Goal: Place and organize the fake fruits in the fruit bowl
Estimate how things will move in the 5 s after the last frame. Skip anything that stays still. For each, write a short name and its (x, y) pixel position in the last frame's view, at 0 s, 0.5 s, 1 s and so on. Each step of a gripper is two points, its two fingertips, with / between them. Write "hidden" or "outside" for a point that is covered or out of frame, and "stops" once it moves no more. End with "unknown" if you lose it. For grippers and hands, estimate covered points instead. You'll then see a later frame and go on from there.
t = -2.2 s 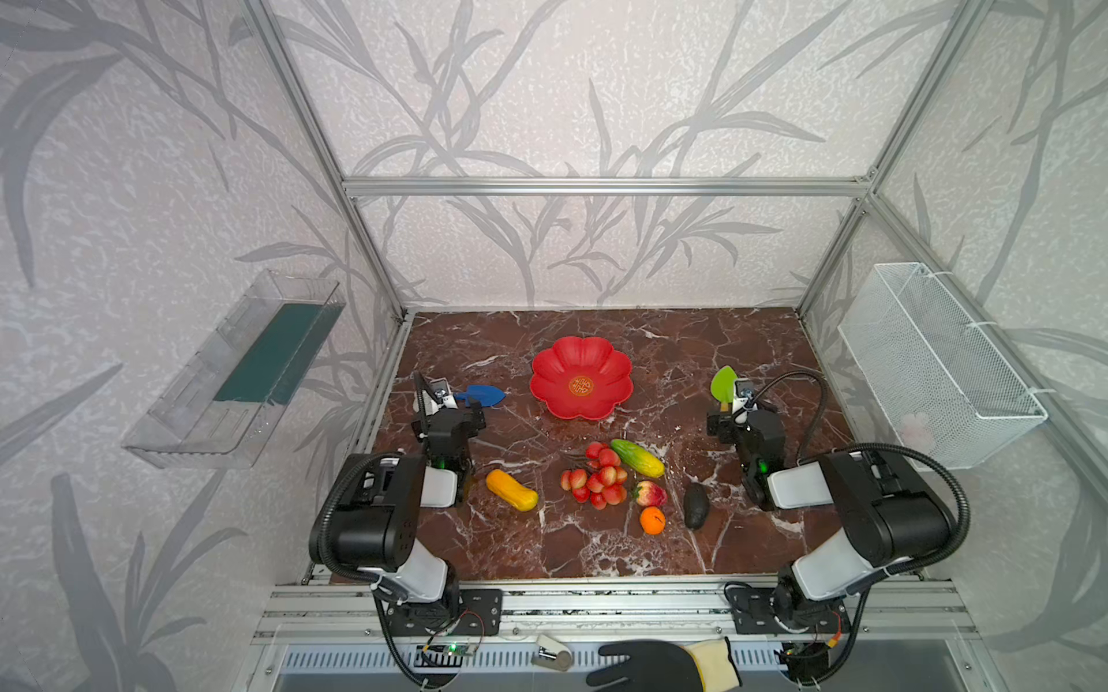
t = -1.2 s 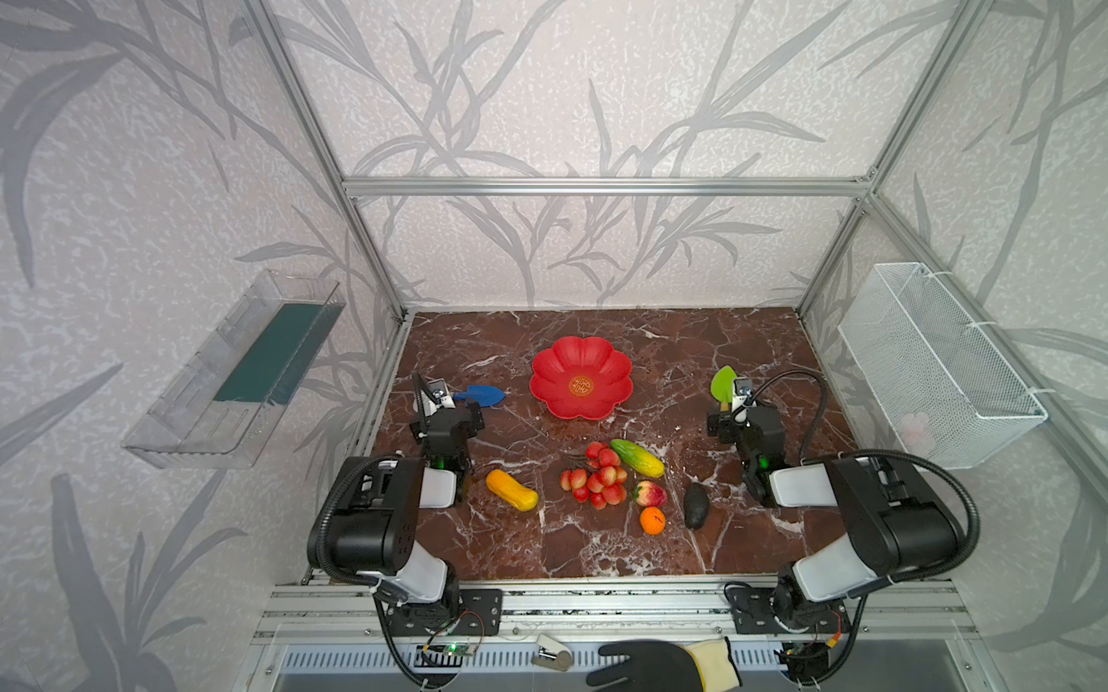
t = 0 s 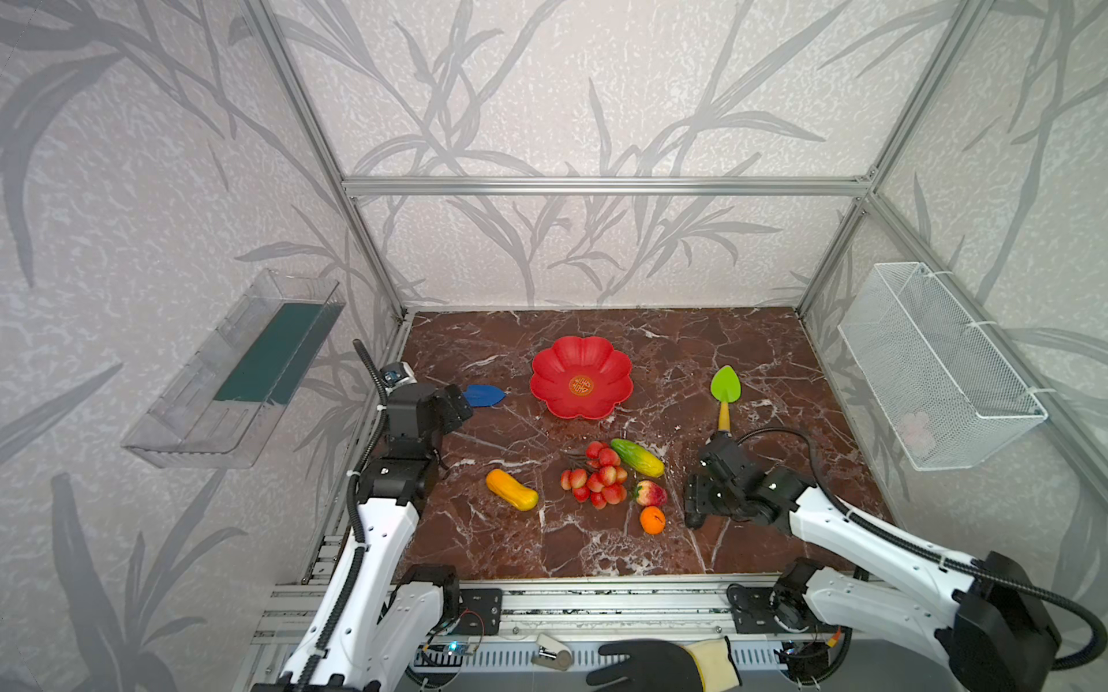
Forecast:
dark avocado: (696, 505) (686, 482) (640, 406) (594, 374) stops
yellow oblong fruit: (512, 490) (512, 490) (512, 490) (512, 490) (512, 490) (512, 490) (514, 484) (527, 434) (553, 368) (572, 369) (579, 379)
robot's left gripper: (411, 409)/(455, 388) (412, 411)/(455, 388) (425, 419)/(464, 396) (459, 456)/(490, 434) (495, 486)/(525, 466) (502, 500)/(533, 481) (516, 489)/(532, 479) (522, 435)/(536, 430) (557, 350)/(570, 351) (573, 369)/(585, 370) (576, 375)/(596, 376)
robot's right gripper: (684, 494)/(717, 497) (684, 496)/(700, 498) (617, 378)/(633, 374) (585, 372)/(598, 368) (579, 366)/(604, 358) (608, 349)/(647, 337) (630, 384)/(668, 373) (634, 394)/(672, 385) (650, 413)/(688, 405) (657, 423)/(695, 415) (652, 432)/(688, 425)

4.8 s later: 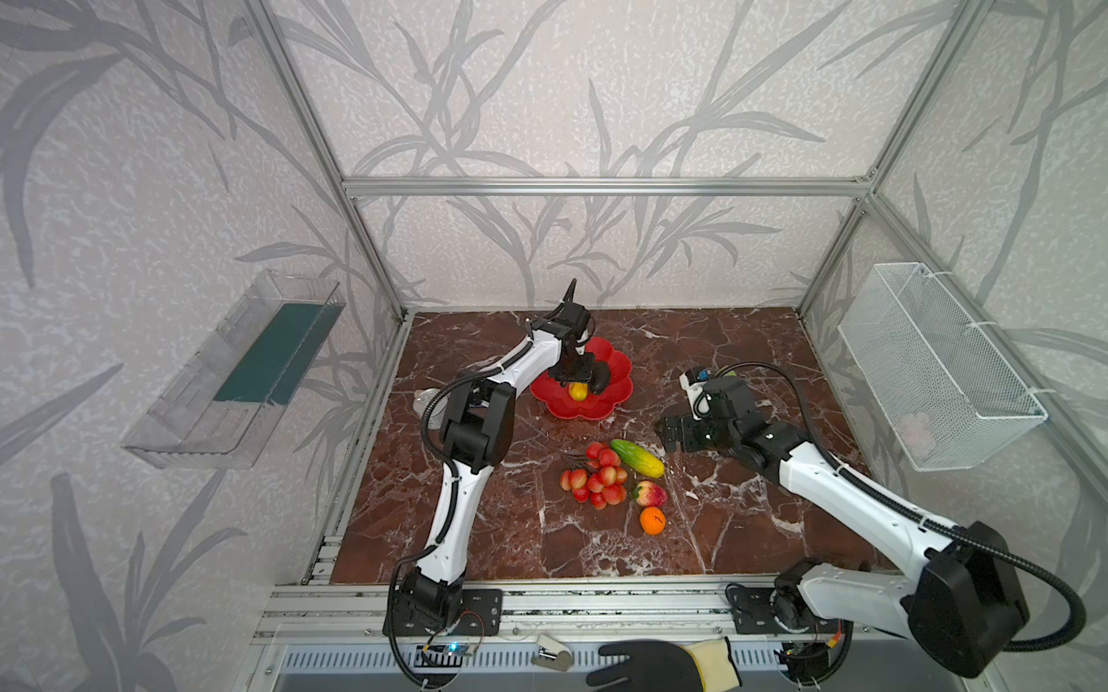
green and yellow papaya: (637, 458) (637, 458) (637, 458) (649, 451) (611, 392) (569, 377) (563, 383) stops
robot's left gripper: (577, 376)/(591, 377) (570, 355)/(597, 355) (492, 347)/(523, 334) (469, 366)/(502, 352) (452, 388)/(488, 372) (436, 415)/(474, 397) (436, 420)/(474, 402) (518, 406)/(550, 404) (620, 463)/(651, 479) (637, 507)/(668, 529) (638, 513)/(667, 532)
robot's right gripper: (655, 427)/(693, 420) (644, 444)/(676, 436) (622, 465)/(650, 455) (638, 459)/(654, 452) (607, 396)/(622, 391) (553, 376)/(567, 373) (545, 382)/(568, 377) (605, 354)/(640, 348) (677, 393)/(715, 395) (687, 406)/(725, 409) (691, 406)/(729, 410)

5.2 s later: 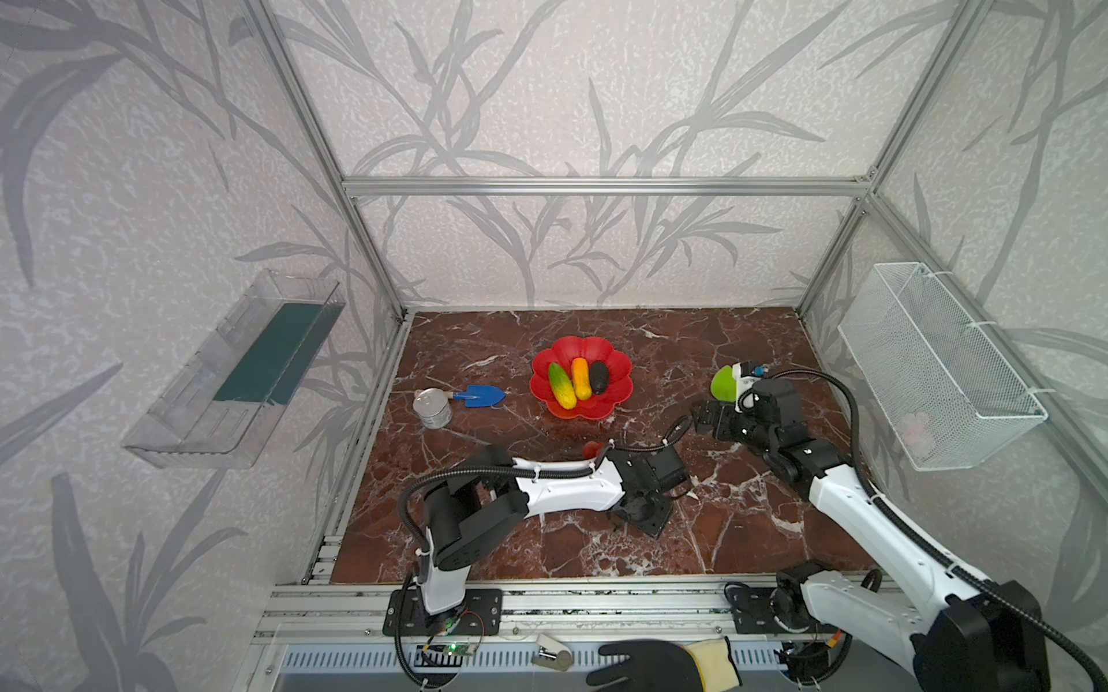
red and yellow apple-like fruit: hidden hidden hidden (649, 493) (649, 493) (649, 493) (647, 485) (643, 465) (629, 439) (596, 392) (613, 375)
robot's left gripper: (642, 514)/(662, 527) (645, 461)/(661, 468) (599, 379)/(613, 381) (590, 395)/(604, 396) (584, 391)/(608, 393) (519, 359)/(558, 357) (465, 386)/(507, 377) (456, 399)/(499, 391) (457, 409)/(500, 401) (462, 426)/(501, 415) (485, 456)/(515, 440)
robot's right gripper: (691, 406)/(729, 410) (690, 406)/(728, 411) (689, 409)/(727, 412) (691, 414)/(729, 416) (683, 424)/(719, 423) (646, 483)/(680, 473) (636, 502)/(668, 492) (631, 488)/(651, 481) (622, 430)/(643, 420) (582, 394)/(600, 385) (597, 378)/(613, 371)

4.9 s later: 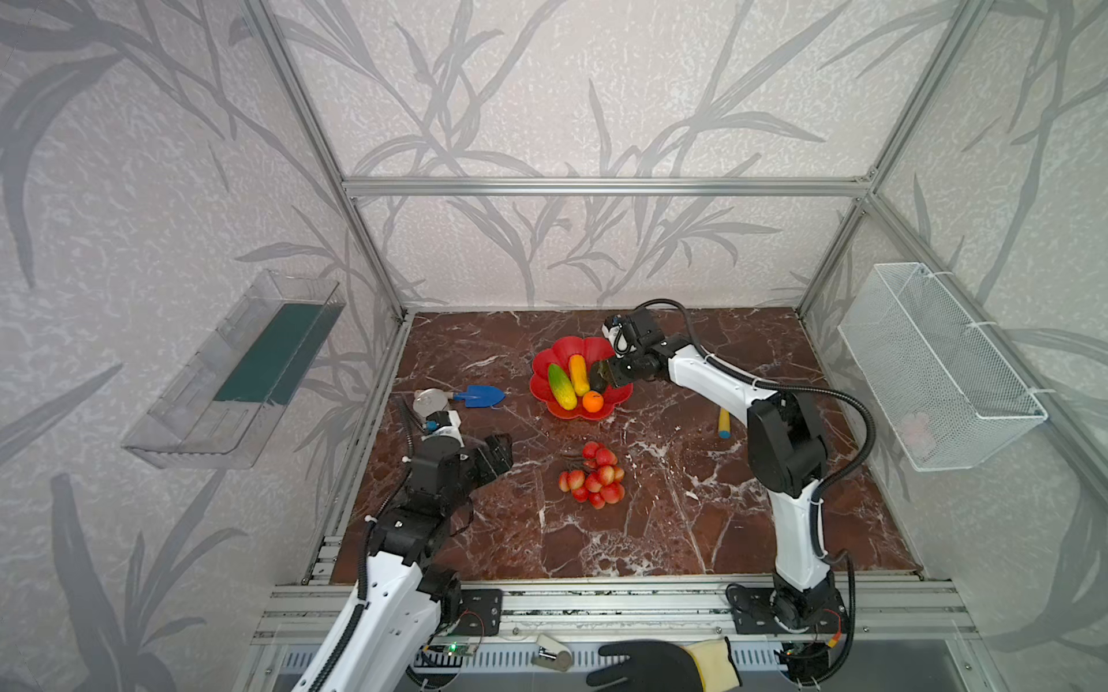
bunch of red lychees: (594, 477) (594, 477) (594, 477) (594, 476) (594, 483) (589, 440) (585, 405) (581, 400) (578, 394) (577, 402) (575, 403)
robot's left gripper: (478, 453)/(510, 437) (512, 466)/(536, 453) (548, 472)/(571, 461) (569, 458)/(584, 449) (583, 450)/(585, 448) (589, 422)/(591, 421) (576, 354)/(577, 353) (580, 352)/(582, 351) (558, 350)/(586, 341) (476, 342)/(517, 337) (430, 423)/(474, 414)
robot's right gripper: (602, 375)/(619, 368) (593, 389)/(616, 378) (616, 378)/(651, 364) (642, 381)/(682, 368) (652, 386)/(692, 375) (654, 385)/(694, 375) (667, 383)/(708, 375) (676, 383)/(717, 376) (679, 381)/(720, 375) (700, 378)/(743, 373) (714, 408)/(757, 404)

